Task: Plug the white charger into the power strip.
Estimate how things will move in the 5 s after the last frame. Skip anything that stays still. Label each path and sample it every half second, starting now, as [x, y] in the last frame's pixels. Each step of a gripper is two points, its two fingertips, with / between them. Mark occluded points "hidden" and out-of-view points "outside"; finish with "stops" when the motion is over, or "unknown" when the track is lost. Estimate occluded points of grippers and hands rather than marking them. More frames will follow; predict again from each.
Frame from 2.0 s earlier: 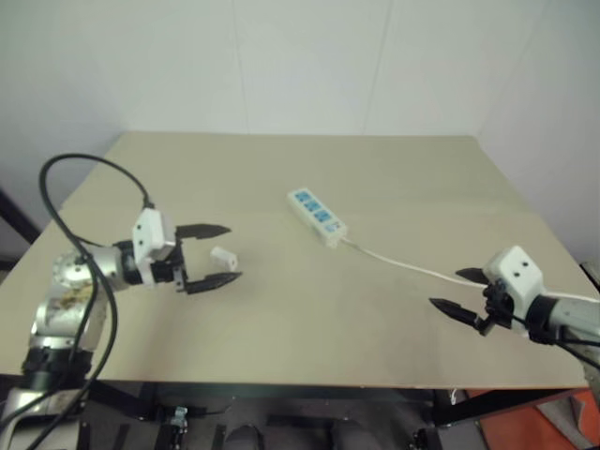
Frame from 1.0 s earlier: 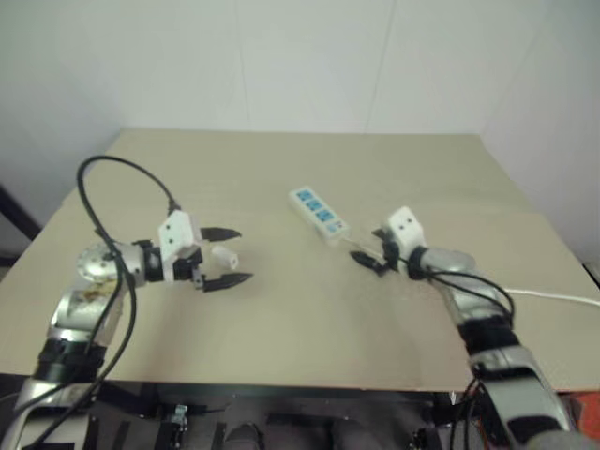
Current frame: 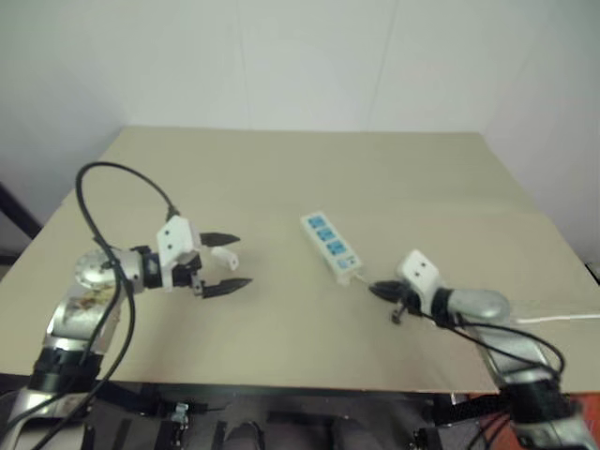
white power strip with blue sockets: [331, 247] [334, 262] [334, 262] [333, 260] [333, 259] [329, 257] [325, 256] [325, 256] [328, 256] [331, 256] [325, 260]
white charger: [225, 258] [223, 258] [223, 258] [223, 258] [222, 258] [221, 259] [217, 260] [217, 260] [219, 260] [221, 259] [240, 248]
left gripper: [241, 239]/[253, 279] [247, 238]/[256, 278] [246, 244]/[254, 284] [243, 238]/[253, 279] [241, 233]/[251, 274] [249, 234]/[235, 268] [242, 251]/[224, 281] [234, 253]/[222, 279] [231, 256]/[222, 283] [228, 258]/[228, 276] [247, 244]/[249, 258]
right gripper: [372, 284]/[367, 288] [375, 285]/[352, 313] [363, 276]/[335, 292] [362, 274]/[333, 286] [361, 272]/[331, 280] [358, 269]/[328, 278] [355, 268]/[325, 278] [355, 268]/[324, 278] [357, 269]/[326, 278] [359, 270]/[329, 278] [355, 272]/[327, 284]

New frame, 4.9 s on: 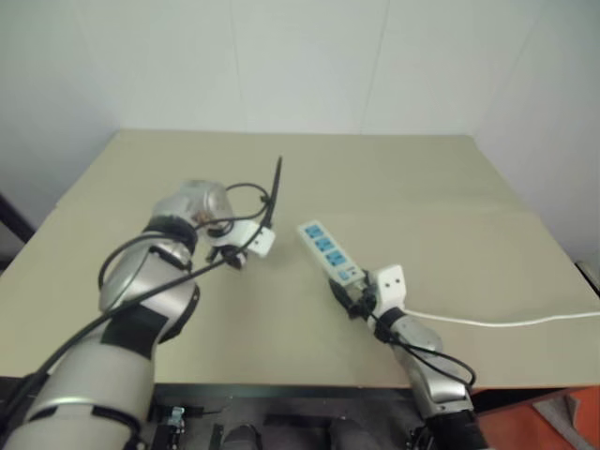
white power strip with blue sockets: [331, 256] [300, 278] [277, 294] [269, 298] stops
white charger: [233, 257] [268, 211] [276, 248] [288, 265] [287, 275] [284, 280] [283, 283] [282, 287] [281, 292] stops
left gripper: [239, 255]/[241, 269] [281, 202]/[282, 214] [288, 233]/[287, 244] [301, 250]/[300, 261] [300, 261]/[301, 271] [297, 265]/[297, 275] [296, 268]/[296, 278] [295, 273]/[295, 283] [294, 278]/[293, 289] [289, 278]/[288, 297] [284, 280]/[283, 306]
right gripper: [359, 270]/[329, 278] [337, 278]/[318, 304] [315, 282]/[304, 314] [307, 283]/[297, 316] stops

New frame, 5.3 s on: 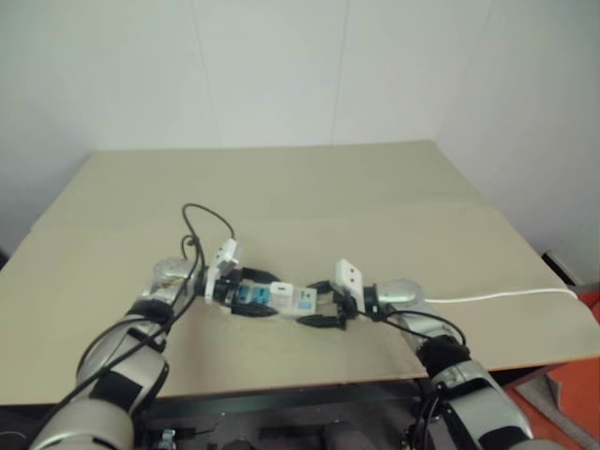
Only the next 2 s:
white power strip with blue sockets: [268, 301] [274, 299] [288, 297] [295, 296] [295, 296]
white charger: [281, 295] [288, 294] [303, 293] [309, 293] [310, 293]
left gripper: [280, 280]/[279, 312] [248, 271]/[247, 303] [191, 267]/[191, 304] [155, 280]/[156, 320] [164, 277]/[167, 316]
right gripper: [306, 286]/[295, 320] [315, 287]/[307, 322] [375, 290]/[369, 329] [443, 294]/[436, 336] [455, 303]/[444, 346]

